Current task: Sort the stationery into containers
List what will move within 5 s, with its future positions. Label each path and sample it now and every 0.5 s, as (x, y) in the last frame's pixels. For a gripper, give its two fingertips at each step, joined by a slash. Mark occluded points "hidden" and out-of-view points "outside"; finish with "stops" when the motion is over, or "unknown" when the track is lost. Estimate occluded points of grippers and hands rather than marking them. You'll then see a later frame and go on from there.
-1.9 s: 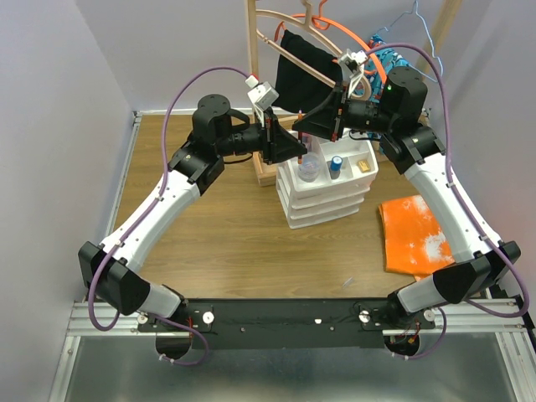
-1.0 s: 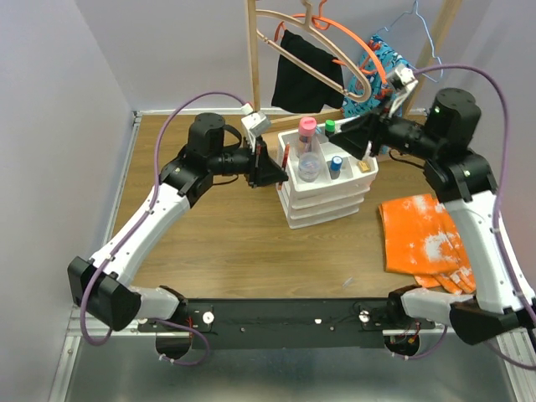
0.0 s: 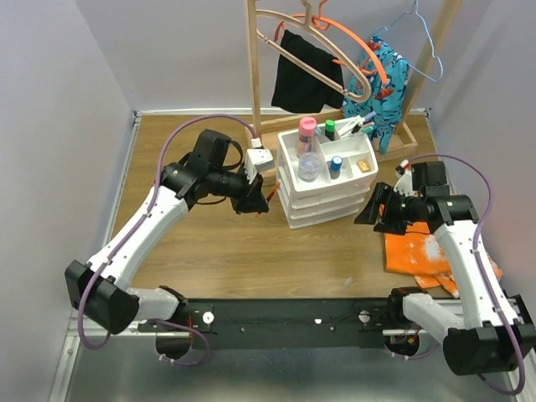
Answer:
red pen: (268, 199) (271, 196) (273, 193) (273, 193) (274, 194) (274, 198) (275, 202) (277, 207) (283, 201) (291, 190) (297, 184)
clear pen cap: (348, 282) (348, 282) (348, 282) (347, 282) (346, 281) (345, 261) (344, 233) (343, 204) (334, 173) (322, 148) (312, 149)
pink-capped tube: (306, 137) (306, 137) (306, 137) (306, 137) (306, 137) (306, 137) (306, 143) (306, 151) stops
robot's left gripper: (269, 208)/(270, 209) (273, 202)/(273, 202) (274, 202)/(275, 203) (274, 204)/(274, 204) (275, 204)/(275, 204) (274, 209)/(274, 210) (273, 221)/(273, 222) (276, 220)/(276, 221) (284, 209)/(284, 210) (293, 203)/(293, 203) (301, 195)/(301, 195)
robot's right gripper: (356, 220)/(374, 228) (357, 262)/(365, 267) (348, 273)/(359, 279) (344, 279)/(351, 284) (344, 279)/(347, 282) (344, 266)/(348, 268) (340, 205)/(343, 205) (345, 198)/(347, 197) (339, 162)/(341, 159) (322, 143)/(323, 141) (312, 145)/(314, 143)

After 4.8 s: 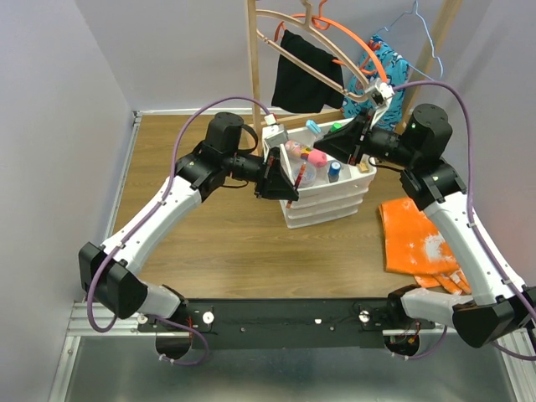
clear pen cap: (314, 147) (309, 153) (307, 155) (308, 153) (308, 152) (307, 156) (305, 159) (301, 165) stops
robot's left gripper: (300, 196)/(300, 197) (301, 194)/(302, 195) (301, 192)/(301, 193) (301, 191)/(301, 192) (300, 191)/(301, 191) (301, 190)/(301, 191) (301, 189)/(301, 190) (297, 193)/(297, 194) (292, 196)/(292, 196) (291, 194)/(291, 195) (291, 190)/(291, 190)
robot's right gripper: (314, 143)/(316, 141) (310, 148)/(311, 145) (308, 151)/(309, 149) (309, 150)/(310, 147) (310, 147)/(311, 145) (309, 150)/(311, 148) (306, 153)/(307, 151) (301, 159)/(302, 157) (301, 165)/(302, 162) (297, 161)/(298, 159) (302, 159)/(304, 157)

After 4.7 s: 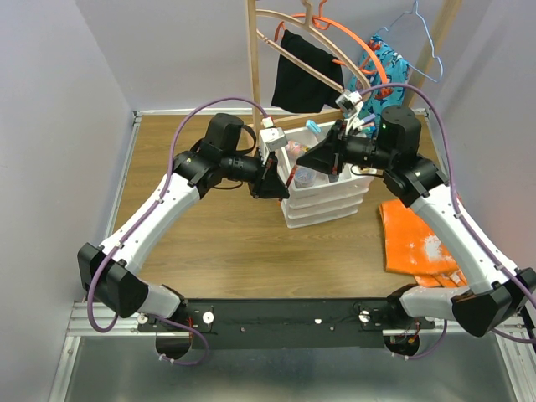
red pen: (288, 183) (288, 180) (288, 177) (287, 175) (287, 173) (288, 173) (289, 175) (286, 175) (282, 174) (283, 170) (287, 164)
clear pen cap: (296, 165) (297, 162) (298, 160) (299, 157) (300, 156) (297, 159) (292, 164) (288, 165) (283, 164) (283, 157) (286, 147)
robot's left gripper: (290, 194)/(291, 194) (292, 186)/(292, 186) (293, 178)/(293, 179) (290, 181)/(290, 181) (287, 182)/(287, 183) (287, 173)/(287, 174) (292, 180)/(292, 181) (289, 183)/(290, 184) (285, 178)/(285, 180) (287, 172)/(288, 173) (293, 167)/(293, 168)
robot's right gripper: (297, 161)/(298, 159) (304, 155)/(306, 154) (304, 146)/(306, 144) (300, 150)/(302, 148) (301, 155)/(303, 153) (302, 146)/(303, 144) (294, 155)/(294, 152) (292, 173)/(292, 170) (292, 181)/(293, 178) (306, 188)/(312, 150) (293, 158)/(304, 127)

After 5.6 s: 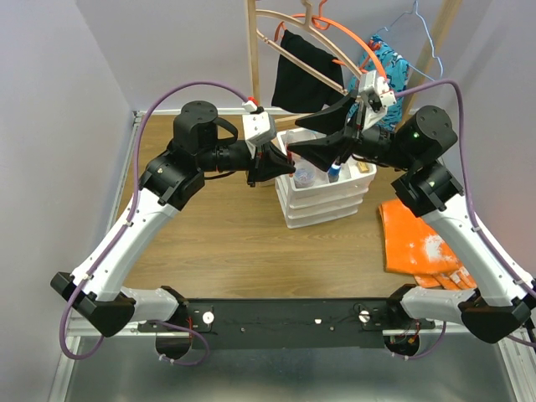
red pen: (291, 162) (292, 161) (293, 161) (278, 174) (258, 189) (241, 194) (229, 192) (220, 191) (212, 190) (209, 192) (208, 194)
clear pen cap: (289, 142) (291, 141) (292, 142) (297, 233) (295, 312) (286, 308) stops
robot's left gripper: (296, 166)/(297, 167) (297, 167)/(298, 168) (299, 167)/(299, 168) (294, 170)/(295, 171) (260, 203)/(260, 203) (243, 199)/(244, 199) (234, 197)/(235, 198) (223, 196)/(224, 196) (217, 196)/(218, 197) stops
robot's right gripper: (289, 144)/(295, 121) (287, 141)/(291, 123) (285, 141)/(287, 129) (289, 137)/(295, 123) (315, 214)/(320, 194) (307, 259)/(305, 242) (306, 288)/(293, 268) (305, 296)/(290, 292) (302, 303)/(290, 301) (299, 309)/(287, 307) (294, 311)/(283, 310)

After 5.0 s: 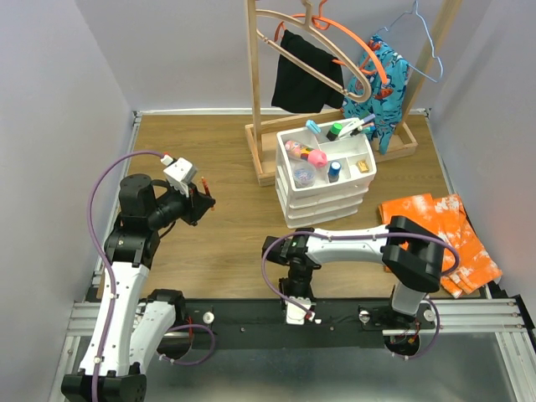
red pen: (208, 193) (208, 194) (209, 196) (211, 201) (215, 203) (216, 201) (216, 201) (216, 200) (216, 201) (228, 199) (240, 189)
clear pen cap: (286, 308) hidden hidden hidden hidden hidden hidden hidden hidden (245, 174) (225, 158)
robot's left gripper: (214, 198)/(215, 198) (215, 198)/(215, 199) (215, 200)/(216, 200) (217, 208)/(218, 208) (222, 209)/(223, 209) (223, 207)/(224, 208) (223, 207)/(224, 208) (224, 206)/(224, 206) (224, 208)/(225, 209) (239, 208)/(239, 209) (249, 201)/(249, 201)
robot's right gripper: (295, 311)/(283, 310) (291, 313)/(282, 312) (290, 314)/(285, 314) (256, 286)/(256, 286) (261, 282)/(261, 282) (254, 270)/(254, 270) (253, 268)/(252, 264) (252, 267)/(252, 265) (240, 238)/(240, 237) (243, 170)/(243, 169) (222, 150)/(222, 149)

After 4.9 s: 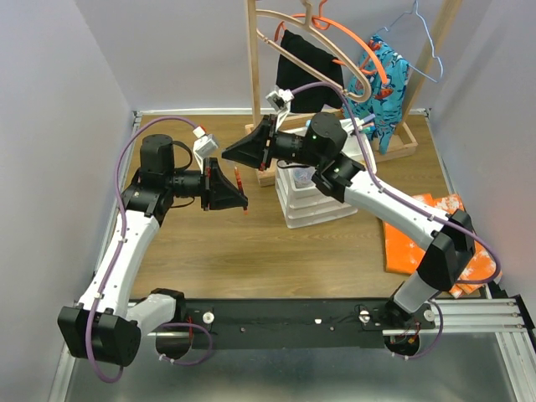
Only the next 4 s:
red pen: (240, 189) (241, 186) (242, 183) (242, 181) (242, 180) (241, 179) (242, 176) stops
clear pen cap: (224, 158) (227, 156) (229, 154) (230, 153) (228, 151) (230, 144) stops
robot's left gripper: (249, 200)/(249, 201) (250, 197)/(250, 197) (251, 192)/(251, 193) (250, 190)/(250, 191) (250, 189)/(250, 190) (250, 189)/(250, 190) (250, 187)/(250, 187) (250, 184)/(250, 184) (249, 181)/(249, 182)
robot's right gripper: (222, 153)/(223, 153) (225, 140)/(225, 140) (227, 144)/(227, 143) (227, 143)/(227, 143) (224, 142)/(225, 142) (227, 133)/(227, 133) (227, 133)/(227, 133) (228, 137)/(228, 137) (230, 139)/(230, 139)

